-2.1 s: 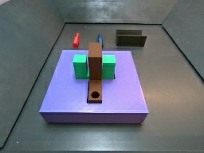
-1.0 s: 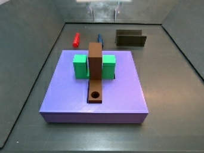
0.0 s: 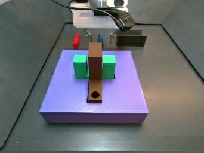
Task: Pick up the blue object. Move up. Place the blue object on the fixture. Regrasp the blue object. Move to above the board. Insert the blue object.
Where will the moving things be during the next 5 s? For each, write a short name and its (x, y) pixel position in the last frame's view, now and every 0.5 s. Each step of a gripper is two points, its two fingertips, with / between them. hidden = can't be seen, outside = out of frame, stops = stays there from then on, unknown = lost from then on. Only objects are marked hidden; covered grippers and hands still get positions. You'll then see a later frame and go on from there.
blue peg: (100, 41) (100, 41) (100, 41) (99, 41) (99, 39) (99, 39) (98, 36) (102, 25) (114, 14) (123, 12) (126, 21)
gripper: (110, 43)/(91, 43) (109, 44)/(90, 44) (108, 46)/(89, 46) (102, 46)/(94, 46) (104, 44)/(95, 44) (103, 44)/(94, 44) (102, 42)/(93, 42) (103, 34)/(94, 34) (119, 16)/(110, 16) (130, 9)/(119, 9) (135, 22)/(126, 23)

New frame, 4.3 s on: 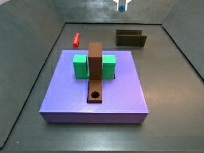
blue peg: (122, 9) (125, 17) (128, 26) (131, 33) (132, 33) stops
gripper: (126, 10)/(116, 10) (133, 17)/(123, 17) (137, 27)/(128, 28) (136, 33)/(127, 33) (138, 32)/(128, 33) (140, 30)/(131, 31) (139, 31)/(130, 32) (144, 31)/(124, 33) (148, 22)/(126, 25) (157, 8)/(134, 12) (165, 7)/(141, 9)

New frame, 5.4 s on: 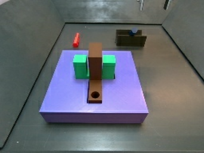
gripper: (165, 8)/(141, 9) (164, 6)/(140, 7) (161, 5)/(137, 4) (159, 6)/(136, 4) (150, 12)/(129, 10) (149, 13)/(128, 11) (149, 14)/(128, 11) (147, 19)/(126, 18) (145, 28)/(125, 29) (147, 29)/(126, 31) (145, 30)/(125, 31)

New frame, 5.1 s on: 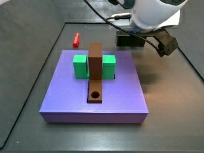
blue peg: (133, 32) (133, 32) (133, 32) (133, 32) hidden hidden hidden hidden (99, 1) (99, 13) (99, 33)
gripper: (145, 29)/(125, 31) (138, 30)/(129, 30) (138, 30)/(129, 31) (138, 30)/(129, 31) (145, 7)/(135, 8) outside outside outside outside outside outside

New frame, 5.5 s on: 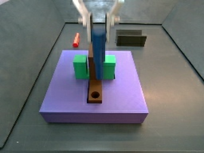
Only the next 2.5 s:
blue peg: (99, 53) (97, 68) (95, 80) (94, 86) (95, 89) (95, 91)
gripper: (110, 41)/(87, 40) (107, 60)/(86, 59) (104, 70)/(85, 68) (106, 78)/(87, 77) (107, 78)/(89, 77) (104, 83)/(87, 81)

